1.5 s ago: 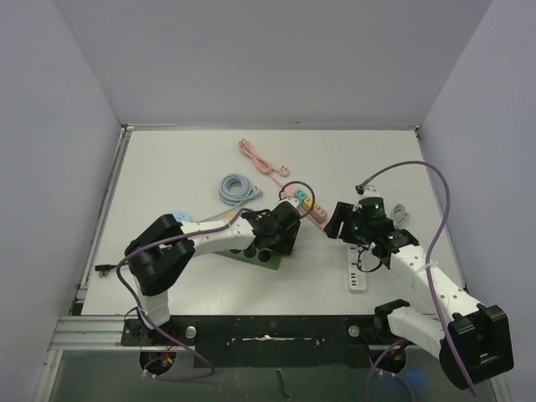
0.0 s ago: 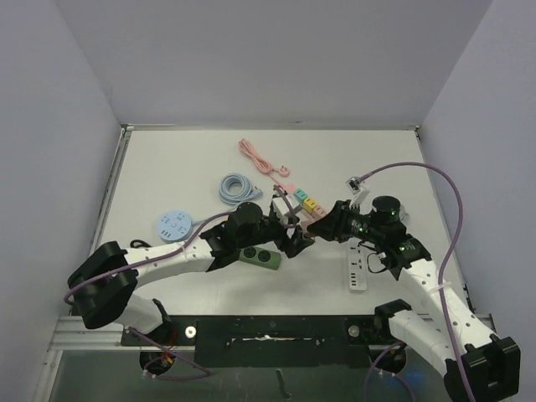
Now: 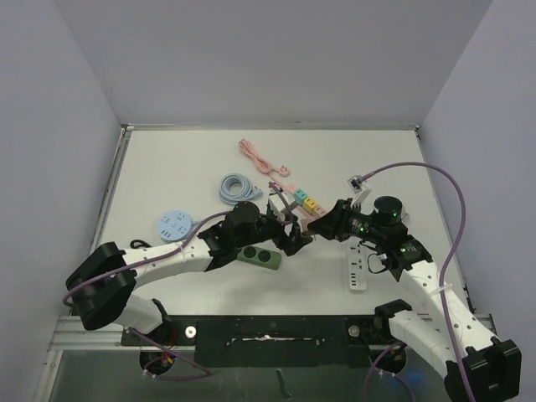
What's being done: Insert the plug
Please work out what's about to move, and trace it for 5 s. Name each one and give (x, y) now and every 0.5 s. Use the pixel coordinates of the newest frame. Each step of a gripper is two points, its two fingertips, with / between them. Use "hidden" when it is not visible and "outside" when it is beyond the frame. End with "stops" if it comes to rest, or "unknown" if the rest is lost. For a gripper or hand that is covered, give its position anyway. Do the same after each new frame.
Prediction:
pink plug adapter: (307, 225) (305, 216) (303, 207) (302, 225) (301, 230) (300, 233) (300, 232) (303, 224) (332, 211) hidden hidden
robot's left gripper: (300, 219)/(313, 237) (301, 212)/(308, 220) (304, 212)/(305, 215) (299, 225)/(300, 231) (299, 226)/(299, 233) (298, 230)/(298, 237) (298, 231)/(298, 238) (296, 220)/(298, 238) (262, 207)/(275, 219) (250, 204)/(265, 214) (249, 203)/(265, 214)
robot's right gripper: (309, 225)/(313, 224) (307, 207)/(310, 204) (304, 210)/(306, 206) (304, 213)/(311, 205) (308, 230)/(315, 219) (302, 236)/(307, 225) (300, 238)/(302, 233) (303, 229)/(306, 224) (334, 213)/(339, 209) (333, 227)/(338, 224) (331, 225)/(336, 222)

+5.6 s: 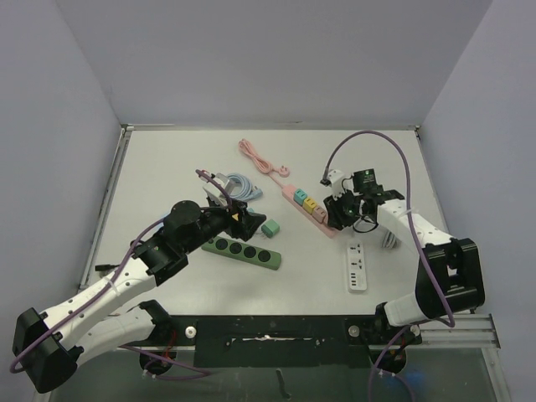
robot's left gripper: (249, 204)/(264, 215) (247, 203)/(263, 213) (244, 201)/(261, 211) (243, 201)/(260, 210) (242, 202)/(259, 211) (241, 203)/(258, 211) (256, 208)/(273, 215) (266, 216)/(281, 222) (266, 225)/(277, 231) (269, 228)/(277, 233) (292, 236)/(297, 244)
robot's right gripper: (329, 224)/(334, 220) (328, 227)/(333, 224) (329, 223)/(340, 216) (328, 227)/(337, 220) (328, 230)/(333, 226) (327, 229)/(332, 225) (325, 195)/(340, 190) (322, 210)/(336, 210) (321, 215)/(335, 215) (318, 215)/(331, 216) (297, 230)/(306, 230)

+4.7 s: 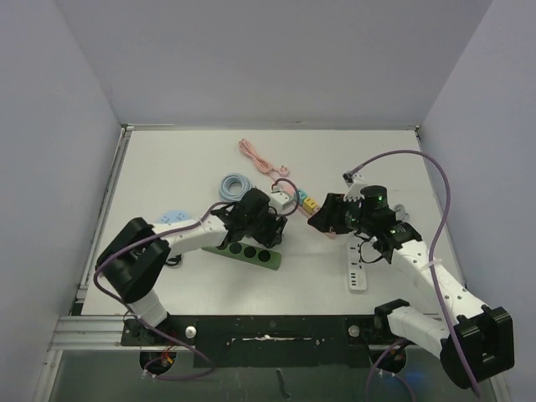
green plug adapter: hidden hidden (300, 240) hidden hidden hidden (360, 260) (347, 248) (345, 241) stops
white power strip: (357, 265) (357, 265) (357, 265) (357, 265) (357, 265) (354, 265) (341, 264) (331, 258) stops
robot's left gripper: (274, 233)/(281, 240) (298, 235)/(302, 244) (299, 233)/(302, 243) (274, 216)/(289, 229) (251, 210)/(269, 217) (249, 210)/(267, 217) (247, 209)/(265, 216) stops
robot's right gripper: (309, 221)/(320, 221) (295, 231)/(302, 232) (296, 237)/(298, 238) (320, 223)/(325, 223) (360, 229)/(366, 231) (367, 240)/(373, 243) (353, 254)/(359, 257) (350, 245)/(356, 249) (346, 236)/(351, 239) stops

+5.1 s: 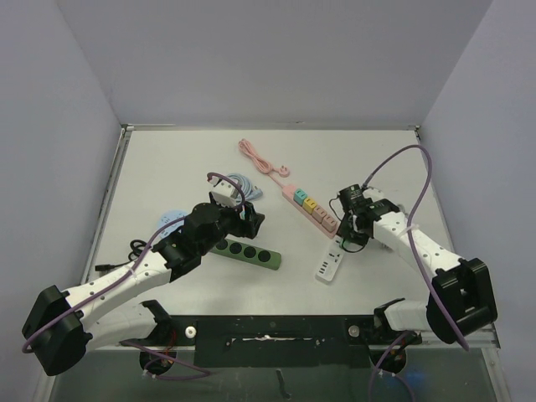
green plug adapter: hidden hidden hidden hidden (245, 229) (245, 229) (245, 229) (254, 210) (257, 194) (249, 192) (247, 196)
robot's left gripper: (245, 207)/(263, 214) (244, 207)/(263, 214) (241, 209)/(261, 215) (224, 216)/(244, 213) (204, 222)/(220, 212) (184, 220)/(198, 208) (181, 222)/(195, 209) (197, 211)/(212, 204) (238, 202)/(246, 208) (247, 197)/(248, 205) (249, 201)/(249, 203)
robot's right gripper: (344, 237)/(350, 240) (344, 237)/(349, 239) (342, 231)/(350, 235) (334, 222)/(353, 228) (274, 225)/(290, 218) (238, 227)/(248, 220) (238, 231)/(243, 228) (246, 220)/(251, 217) (260, 184)/(264, 182) (251, 191)/(252, 188) (247, 200)/(249, 195)

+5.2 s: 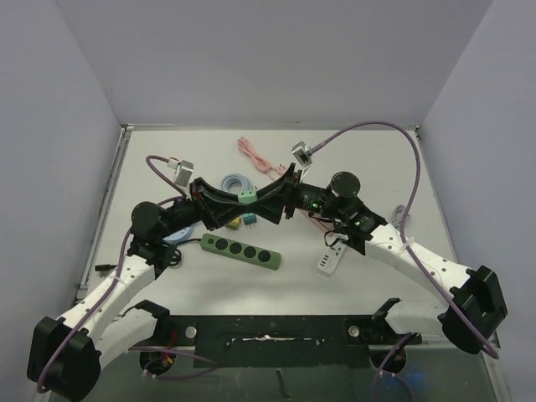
green plug adapter: (248, 197) (248, 205) (245, 215) (244, 216) (254, 234) (260, 242) (264, 246) (264, 249) stops
robot's left gripper: (249, 203)/(249, 205) (247, 208)/(248, 211) (246, 217)/(247, 220) (245, 219)/(246, 222) (234, 212)/(244, 227) (208, 225)/(223, 229) (199, 226)/(215, 229) stops
robot's right gripper: (248, 206)/(252, 196) (252, 209)/(255, 192) (250, 221)/(250, 206) (245, 223)/(245, 217) (255, 238)/(255, 232) (262, 242)/(264, 237) (261, 249)/(264, 244) (262, 255)/(264, 250) stops

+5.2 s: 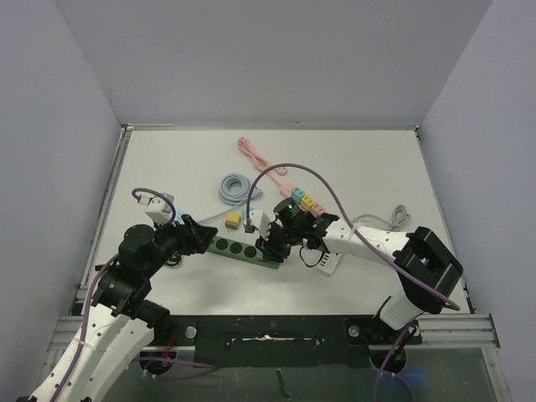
green plug adapter: (264, 253) hidden hidden (281, 247) (280, 246) hidden hidden hidden hidden hidden hidden
green power strip: (241, 251) (241, 251) (249, 247) (256, 243) stops
robot's right gripper: (265, 257)/(266, 250) (264, 257)/(266, 251) (277, 251)/(279, 245) (291, 256)/(296, 244) (284, 251)/(290, 237) (280, 250)/(282, 244) (281, 252)/(284, 246) (281, 255)/(284, 249) (280, 251)/(285, 241) (277, 246)/(282, 235) (279, 248)/(281, 242)

